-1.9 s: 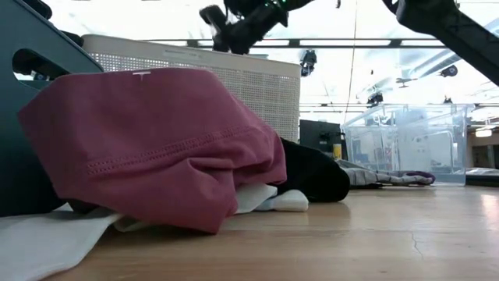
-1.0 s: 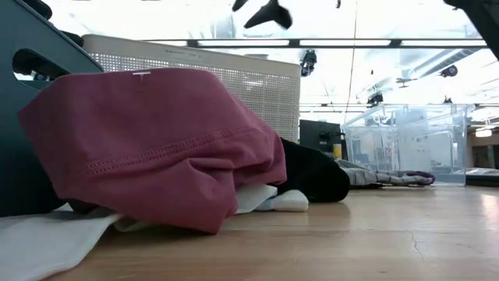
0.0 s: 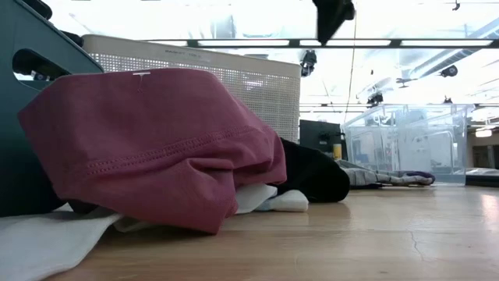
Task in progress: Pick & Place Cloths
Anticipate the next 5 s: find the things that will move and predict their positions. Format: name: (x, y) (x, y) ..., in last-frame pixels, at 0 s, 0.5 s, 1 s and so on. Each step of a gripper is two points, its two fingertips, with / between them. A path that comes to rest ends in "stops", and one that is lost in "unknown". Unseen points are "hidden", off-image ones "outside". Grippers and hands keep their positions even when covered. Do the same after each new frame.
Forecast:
grey striped sock with purple toe: (384, 175) (384, 175) (384, 175) (383, 175) (382, 175) (381, 176) (380, 176) (380, 176) (378, 177) (337, 153) hidden
robot's right gripper: (319, 42)/(323, 46) (351, 69)/(352, 72) (363, 138)/(360, 138) (359, 185)/(354, 171) (351, 192)/(349, 183) (359, 179)/(359, 179) (342, 155)/(342, 154) (351, 182)/(350, 172) (351, 187)/(351, 186) (319, 140)/(319, 140) (235, 72)/(235, 72)

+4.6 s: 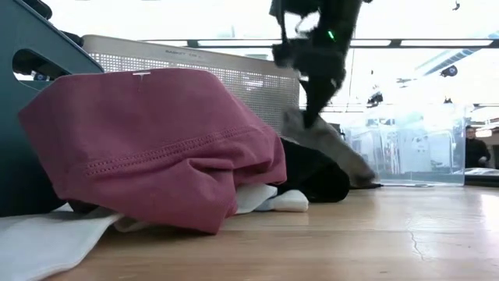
grey striped sock with purple toe: (327, 147) hidden hidden hidden (150, 62) (215, 27) (313, 37) (371, 67) (381, 128) (394, 167) (402, 176)
beige mesh basket: (189, 119) (186, 121) (182, 122) (180, 124) stops
robot's right gripper: (307, 127)/(307, 127) (221, 70)/(221, 70) (148, 72)/(148, 72) (159, 89)/(159, 90) (157, 78)/(157, 78) (217, 7)/(217, 7) (304, 23)/(304, 23) (361, 54)/(361, 54) (374, 94)/(379, 93) (315, 69)/(327, 76) (304, 121)/(308, 122)

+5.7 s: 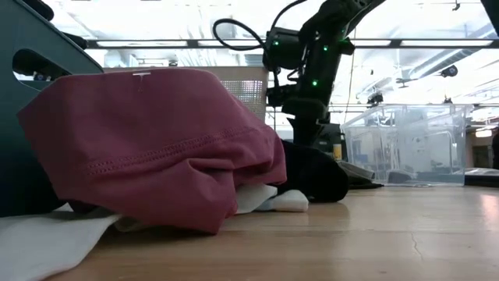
khaki-grey garment: (327, 173) (327, 173) (327, 173) (327, 175) (329, 166) (318, 123) (293, 63) (239, 36) (193, 20) (197, 14) (202, 9)
robot's left gripper: (84, 36)/(81, 34) (84, 36)/(81, 34) (84, 36)/(81, 34) (84, 36)/(81, 34) (84, 36)/(81, 34) (84, 22)/(82, 19) outside outside outside outside outside
robot's right gripper: (297, 164)/(301, 162) (314, 135)/(317, 135) (334, 176)/(337, 167) (328, 185)/(330, 179) (330, 161)/(331, 160) (317, 73)/(317, 73) (302, 0)/(302, 1) outside outside outside outside

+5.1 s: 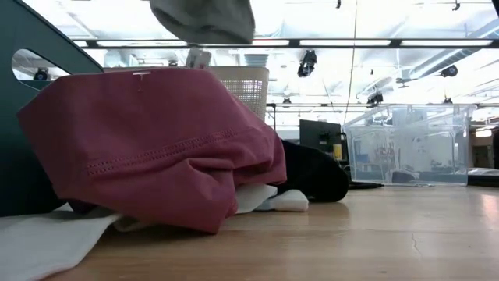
khaki-grey garment: (203, 8) (182, 7) (160, 6) hidden hidden hidden hidden hidden hidden hidden hidden
maroon garment: (152, 145) (152, 145) (152, 145) (152, 145) (152, 145) (152, 145) (155, 149) (168, 154) (194, 131) (200, 58) (205, 29)
robot's right gripper: outside outside outside outside (226, 5)/(228, 24) (259, 31)/(248, 49) (252, 22)/(227, 40) (286, 191)/(266, 194) (244, 77)/(244, 77) outside outside

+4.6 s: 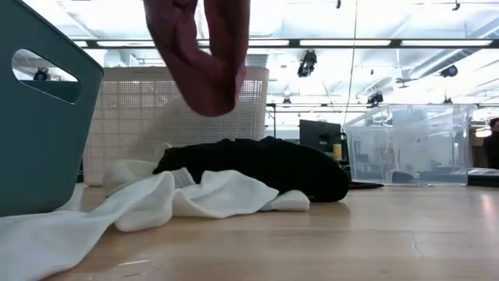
maroon garment: (201, 43) (206, 25) (185, 6) hidden hidden hidden hidden hidden hidden hidden hidden
robot's right gripper: outside outside outside outside outside outside outside (224, 44)/(236, 56) (272, 118)/(272, 118) (233, 63)/(233, 63) (285, 117)/(287, 118)

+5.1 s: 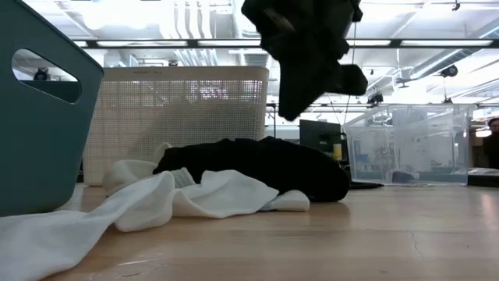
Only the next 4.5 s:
black garment: (257, 169) (257, 169) (254, 164) (209, 100) (153, 23) (149, 13) (146, 3) hidden hidden hidden
robot's right gripper: (283, 118)/(288, 121) (268, 130)/(295, 143) (278, 153)/(285, 157) (207, 15)/(207, 15) outside outside outside outside outside outside/(204, 6)

